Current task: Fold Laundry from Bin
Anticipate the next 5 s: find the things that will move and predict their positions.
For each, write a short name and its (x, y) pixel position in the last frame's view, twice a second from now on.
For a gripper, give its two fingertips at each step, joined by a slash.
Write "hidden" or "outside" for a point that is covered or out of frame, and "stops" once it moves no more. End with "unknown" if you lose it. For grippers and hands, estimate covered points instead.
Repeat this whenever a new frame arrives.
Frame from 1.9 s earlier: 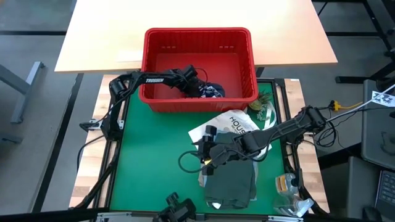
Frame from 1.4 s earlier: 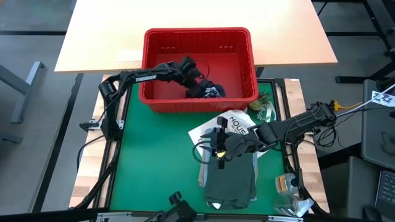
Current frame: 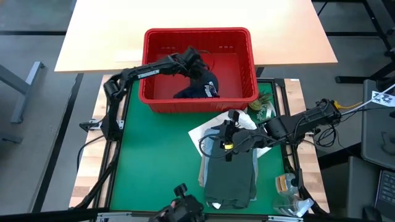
navy boxer briefs: (201, 86) (201, 86) (200, 87) (200, 88) (200, 88) (200, 85) (201, 81) (201, 76) (198, 76) stops
robot's left gripper: (202, 74)/(204, 77) (200, 86)/(202, 89) (196, 89)/(198, 92) (196, 93)/(198, 96) (198, 95)/(198, 95) (200, 85)/(201, 85) (204, 70)/(204, 70) (199, 60)/(199, 60) stops
robot's right gripper: (210, 137)/(212, 128) (210, 137)/(212, 129) (210, 137)/(212, 129) (210, 137)/(212, 129) (210, 137)/(212, 129) (210, 138)/(212, 129) (210, 137)/(212, 128) (218, 112)/(222, 104) (216, 99)/(219, 92) (219, 93)/(222, 87) (209, 83)/(212, 78)

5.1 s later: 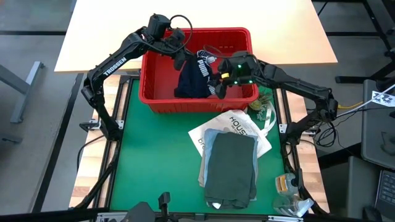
navy boxer briefs: (197, 76) (197, 76) (197, 76) (197, 76) (197, 76) (197, 76) (199, 76) (205, 74) (210, 72) stops
robot's left gripper: (197, 58)/(197, 58) (197, 58)/(197, 58) (197, 59)/(197, 59) (197, 60)/(197, 60) (197, 60)/(197, 60) (197, 60)/(197, 60) (196, 56)/(196, 57) (187, 49)/(189, 53) (171, 66)/(172, 70) (175, 79)/(176, 83) (186, 79)/(187, 84)
robot's right gripper: (208, 83)/(210, 78) (203, 71)/(206, 66) (201, 72)/(205, 67) (206, 67)/(209, 63) (202, 74)/(205, 70) (198, 73)/(201, 69) (198, 64)/(198, 64) (205, 45)/(205, 45) (216, 39)/(216, 39) stops

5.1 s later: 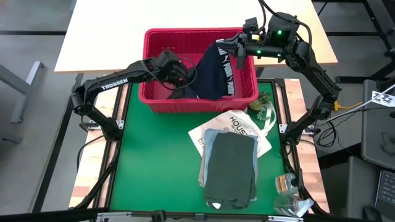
navy boxer briefs: (212, 74) (214, 74) (214, 74) (212, 75) (207, 73) (197, 78) (186, 109) (191, 143) (205, 171) (210, 183) (206, 183)
robot's left gripper: (187, 78)/(189, 83) (192, 77)/(193, 82) (193, 78)/(193, 79) (190, 78)/(190, 78) (178, 71)/(178, 71) (162, 68)/(162, 68) (136, 88)/(136, 88) (130, 116)/(130, 116) (154, 135)/(154, 136) (185, 140)/(183, 144) (204, 155)/(201, 160)
robot's right gripper: (217, 42)/(217, 42) (217, 42)/(217, 42) (217, 42)/(217, 42) (217, 43)/(217, 43) (222, 43)/(222, 43) (220, 50)/(220, 50) (216, 96)/(216, 96) (216, 144)/(216, 144) (218, 172)/(218, 172) (223, 191)/(223, 191) (214, 188)/(214, 188)

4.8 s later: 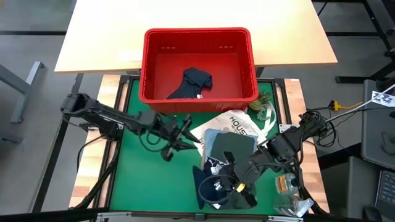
navy boxer briefs: (209, 183) (201, 183) (195, 158) (192, 142) (192, 138) (192, 135) (193, 136) (194, 138) (195, 140) (194, 143) (192, 146)
robot's left gripper: (199, 144)/(196, 148) (195, 162)/(190, 166) (170, 154)/(166, 158) (170, 158)/(169, 162) (178, 155)/(179, 158) (189, 162)/(190, 165) (190, 154)/(192, 157) (195, 155)/(196, 157) (188, 165)/(188, 165) (167, 167)/(167, 167) (167, 168)/(167, 168)
robot's right gripper: (220, 191)/(219, 191) (202, 175)/(202, 175) (193, 143)/(193, 142) (190, 116)/(190, 116) (190, 115)/(190, 115) (190, 115)/(190, 115) (190, 115)/(190, 115) (190, 115)/(190, 115) (201, 115)/(201, 114) (204, 120)/(204, 120) (201, 119)/(201, 117)

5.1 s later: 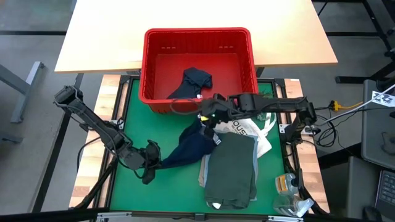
navy boxer briefs: (191, 147) (188, 147) (185, 148) (184, 148) (184, 148) (183, 148) (182, 148) (181, 146) (178, 140) (175, 133) (168, 120)
robot's left gripper: (167, 168)/(167, 168) (167, 168)/(167, 168) (167, 168)/(167, 168) (167, 168)/(167, 168) (167, 168)/(167, 168) (167, 168)/(167, 168) (167, 168)/(167, 168) (155, 163)/(155, 163) (138, 144)/(138, 144) (136, 141)/(136, 141) (123, 116)/(123, 116)
robot's right gripper: (200, 119)/(202, 115) (208, 126)/(210, 119) (193, 145)/(193, 138) (185, 153)/(186, 147) (185, 156)/(186, 151) (185, 154)/(187, 149) (187, 153)/(187, 152) (190, 140)/(190, 139) (205, 117)/(205, 117) (205, 113)/(206, 112) (190, 101)/(191, 101)

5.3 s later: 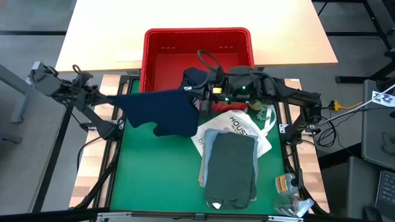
navy boxer briefs: (162, 110) (168, 125) (174, 139) (178, 153) (173, 148) (169, 143) (169, 143) (172, 154) (175, 163) (176, 168) (176, 169)
robot's left gripper: (116, 102)/(116, 102) (114, 98)/(114, 98) (129, 139)/(129, 139) (133, 170)/(133, 170) (128, 180)/(128, 180) (118, 148)/(118, 148) (120, 148)/(120, 148) (131, 167)/(131, 167) (137, 190)/(137, 190) (139, 196)/(139, 200) (141, 194)/(141, 202)
robot's right gripper: (187, 91)/(187, 90) (189, 91)/(189, 91) (197, 140)/(197, 140) (209, 178)/(209, 178) (206, 180)/(206, 179) (188, 157)/(188, 156) (195, 164)/(195, 163) (202, 183)/(202, 182) (209, 195)/(209, 194) (213, 201)/(213, 199) (218, 196)/(218, 189)

